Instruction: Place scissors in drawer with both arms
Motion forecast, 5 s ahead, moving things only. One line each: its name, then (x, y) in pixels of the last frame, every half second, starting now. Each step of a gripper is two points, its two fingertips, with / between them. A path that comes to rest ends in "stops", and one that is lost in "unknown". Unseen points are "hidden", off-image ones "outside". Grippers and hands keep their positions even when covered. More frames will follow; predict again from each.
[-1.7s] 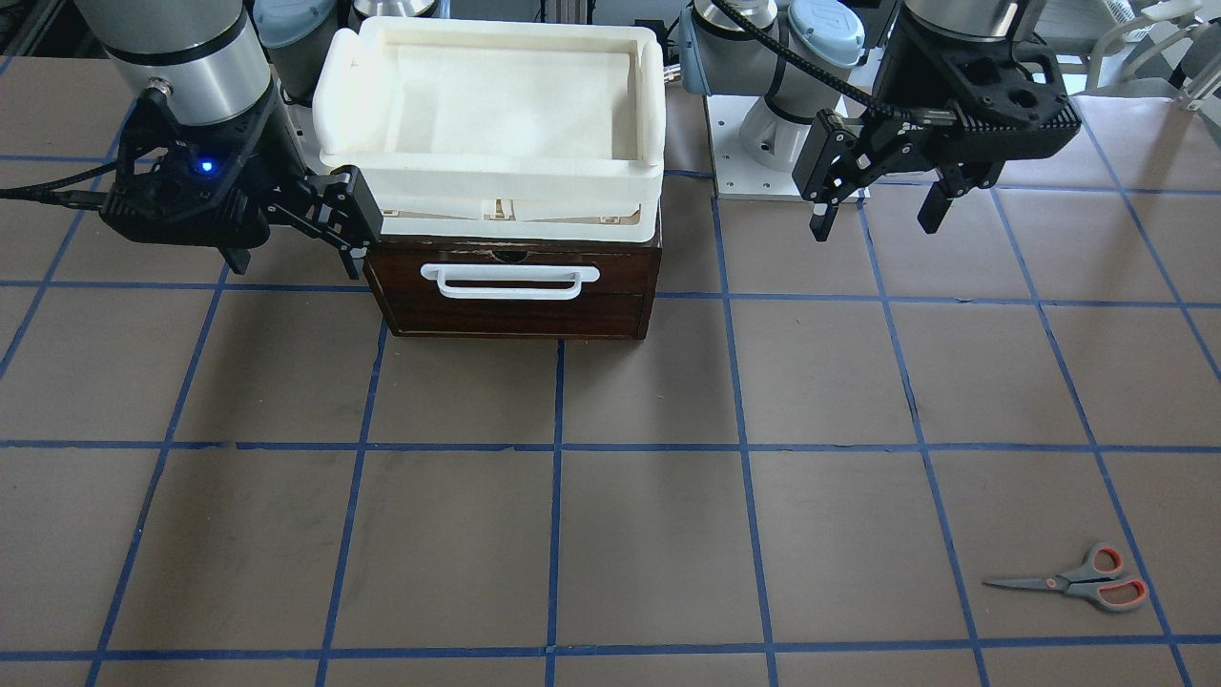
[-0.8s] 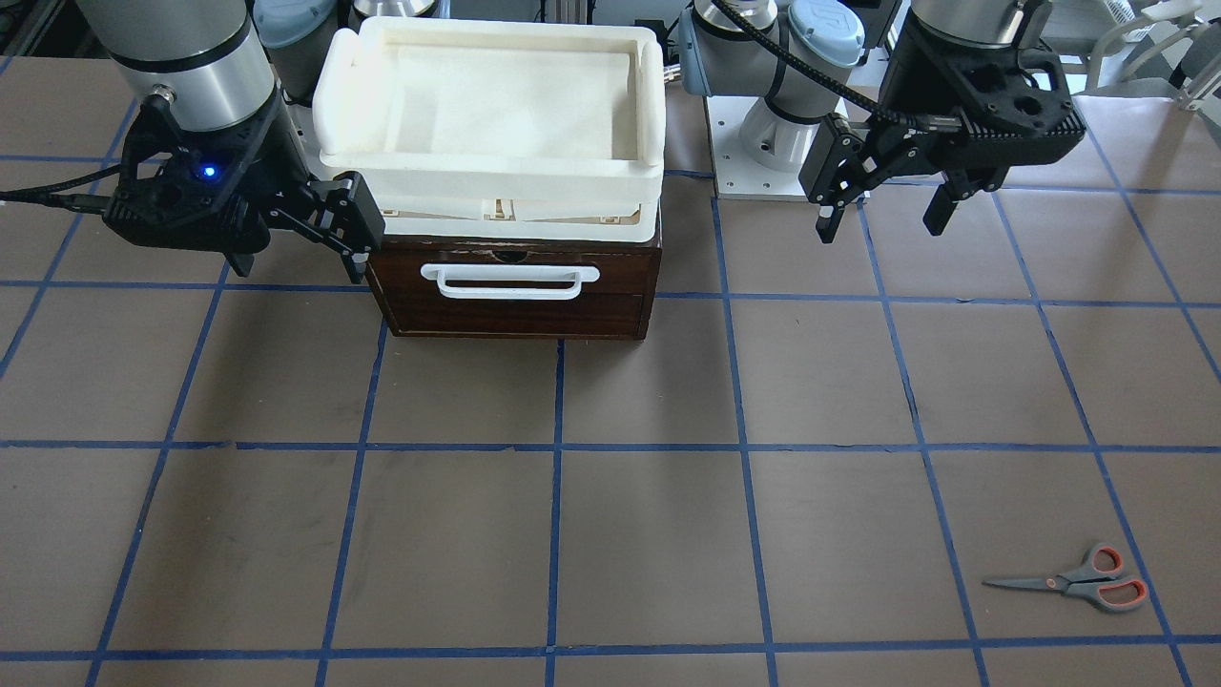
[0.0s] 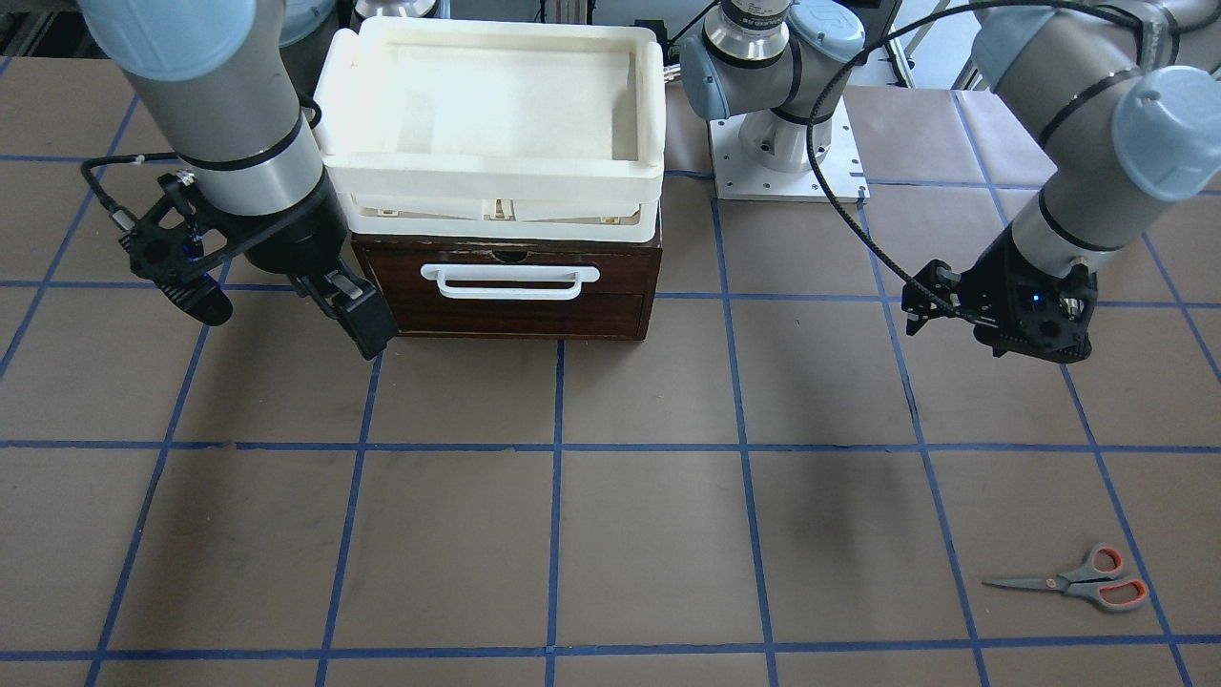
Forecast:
robot's left gripper: (989, 350)/(911, 331) (1040, 425)/(973, 383) (1085, 497)/(1030, 437) (1105, 570)/(1063, 505) (1083, 595)/(1055, 534) (1069, 594)/(1048, 538) (1067, 598)/(1047, 542) (1068, 601)/(1046, 545) (1063, 601)/(1042, 545) (1066, 599)/(1045, 543) (1072, 595)/(1050, 541)
robot's right gripper: (377, 352)/(318, 292) (455, 378)/(426, 304) (498, 385)/(487, 311) (515, 369)/(510, 295) (511, 357)/(507, 284) (510, 357)/(506, 284) (510, 358)/(506, 285) (511, 361)/(507, 289) (512, 363)/(508, 292) (511, 361)/(507, 290) (514, 371)/(508, 301)

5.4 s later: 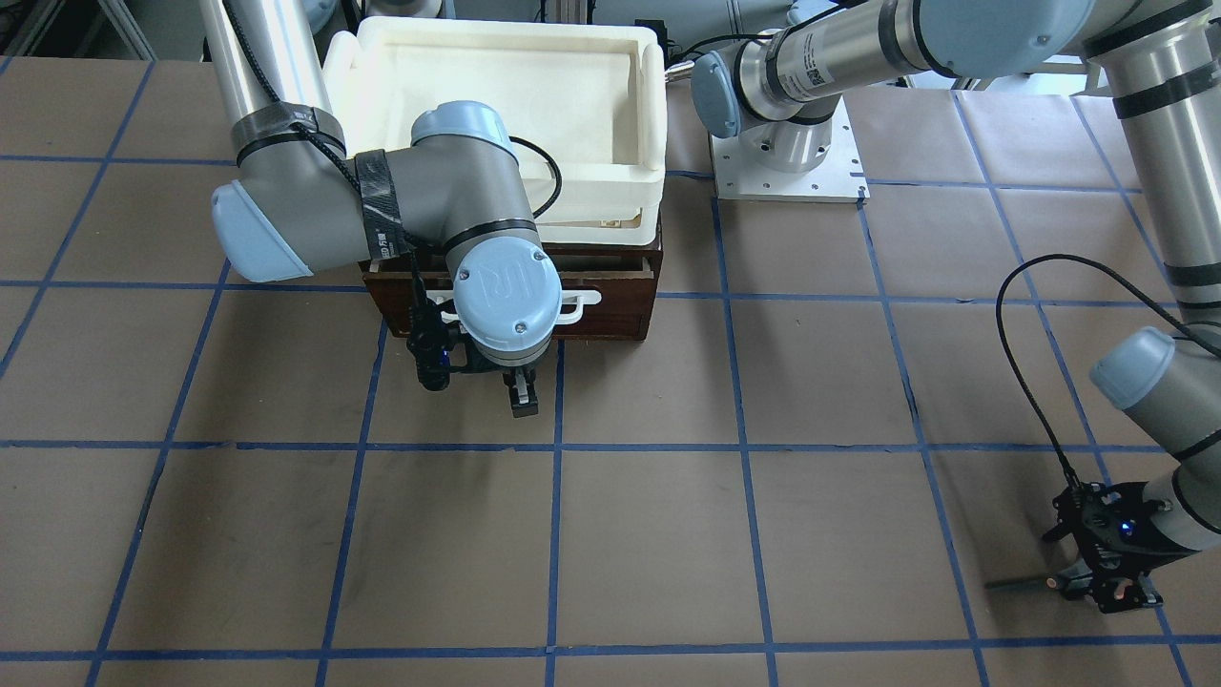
grey and orange scissors: (1082, 580) (1080, 575) (1079, 570) (1061, 543) (1026, 493) (991, 444) (904, 366) (815, 287) (779, 248) (807, 255) (834, 263)
wooden drawer with white handle: (511, 275) (511, 282) (510, 288) (509, 296) (507, 303) (506, 311) (503, 318) (501, 326) (500, 331) stops
robot's left gripper: (1069, 597)/(1046, 542) (1066, 595)/(1044, 545) (1060, 587)/(1047, 556) (1065, 583)/(1052, 556) (1057, 542)/(1037, 516) (996, 461)/(968, 443) (877, 372)/(843, 365) (812, 270)/(774, 271) (767, 233)/(730, 225) (809, 258)/(782, 235) (822, 287)/(805, 257)
robot's right gripper: (519, 389)/(509, 318) (523, 407)/(510, 336) (527, 428)/(512, 356) (528, 442)/(513, 368) (527, 457)/(511, 382) (521, 472)/(504, 397) (523, 487)/(506, 411) (516, 499)/(498, 423) (504, 507)/(486, 429) stops

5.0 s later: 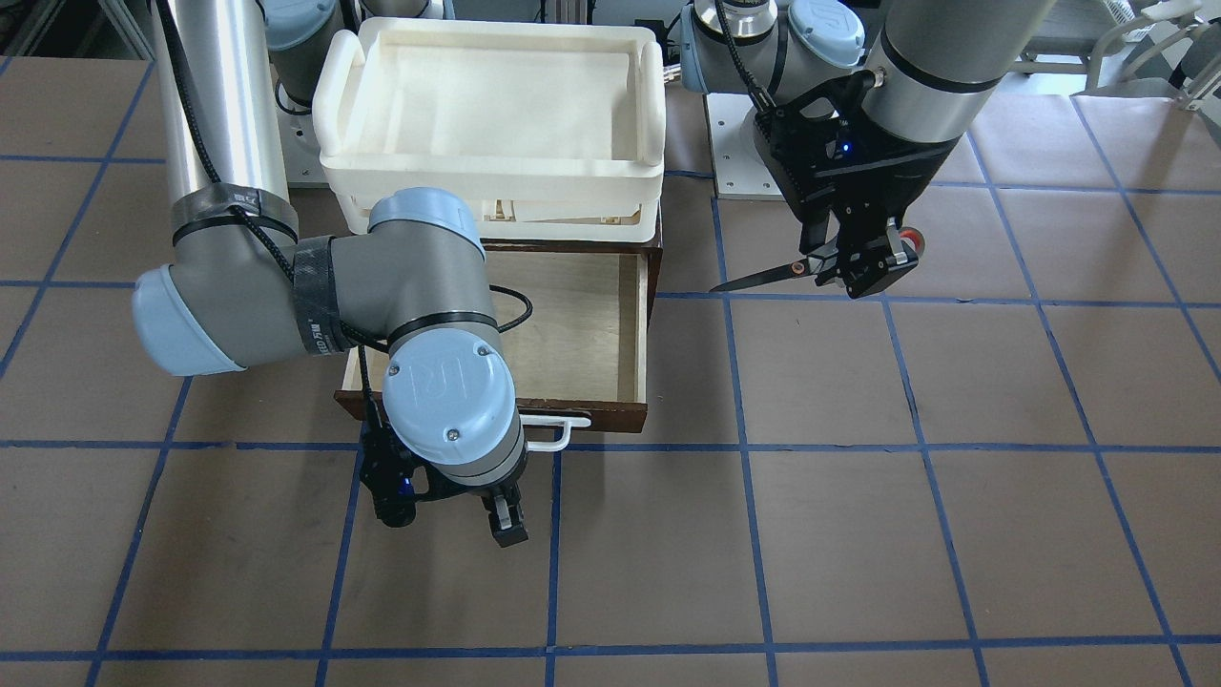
grey and orange scissors: (836, 263) (781, 279) (726, 294) (636, 303) (542, 311) (525, 326) (523, 338) (523, 343) stops
robot's left gripper: (822, 287)/(805, 257) (813, 281)/(801, 251) (727, 314)/(721, 284) (596, 339)/(595, 310) (522, 328)/(525, 300) (508, 342)/(512, 315) (504, 349)/(508, 323) (496, 354)/(504, 296) (509, 342)/(507, 271) (662, 338)/(602, 275) (923, 301)/(807, 271)
robot's right gripper: (508, 513)/(488, 435) (496, 478)/(469, 400) (447, 441)/(382, 379) (350, 414)/(259, 377) (333, 371)/(226, 359) (331, 363)/(222, 359) (321, 365)/(215, 361) (322, 360)/(216, 356) (328, 353)/(223, 348) (332, 347)/(228, 343) (335, 346)/(231, 342)

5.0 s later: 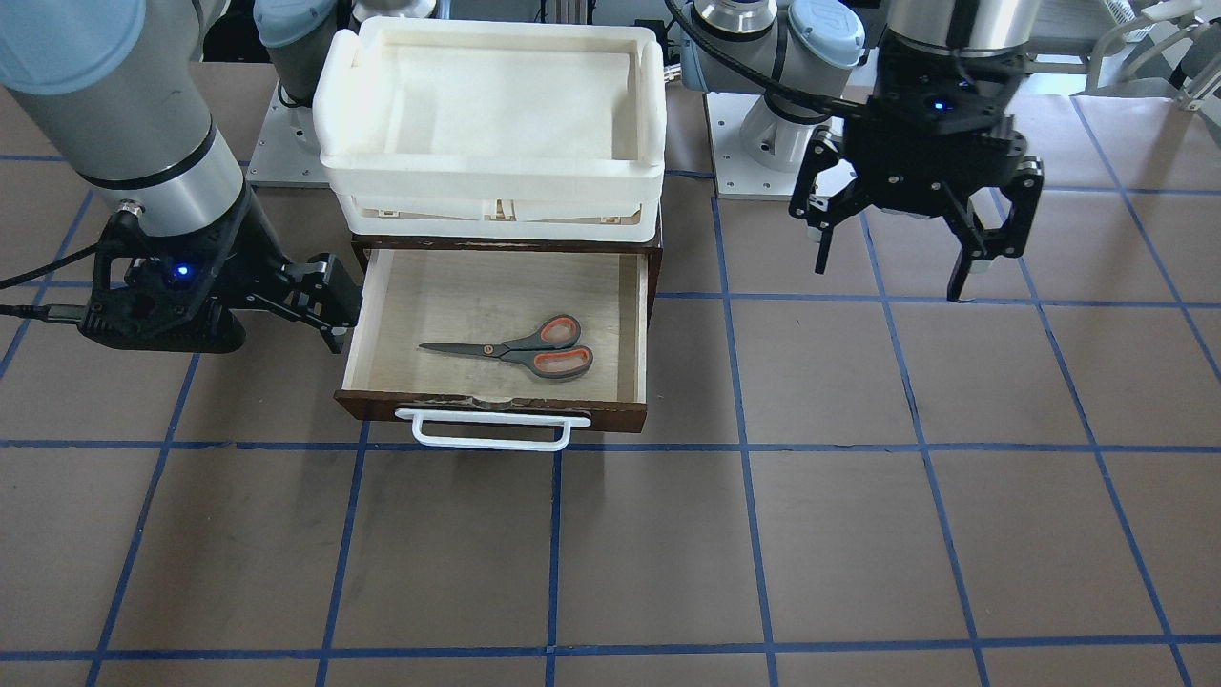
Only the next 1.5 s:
robot's left gripper: (932, 298)/(815, 271) (941, 241)/(833, 239) (889, 219)/(793, 222) (904, 198)/(807, 201)

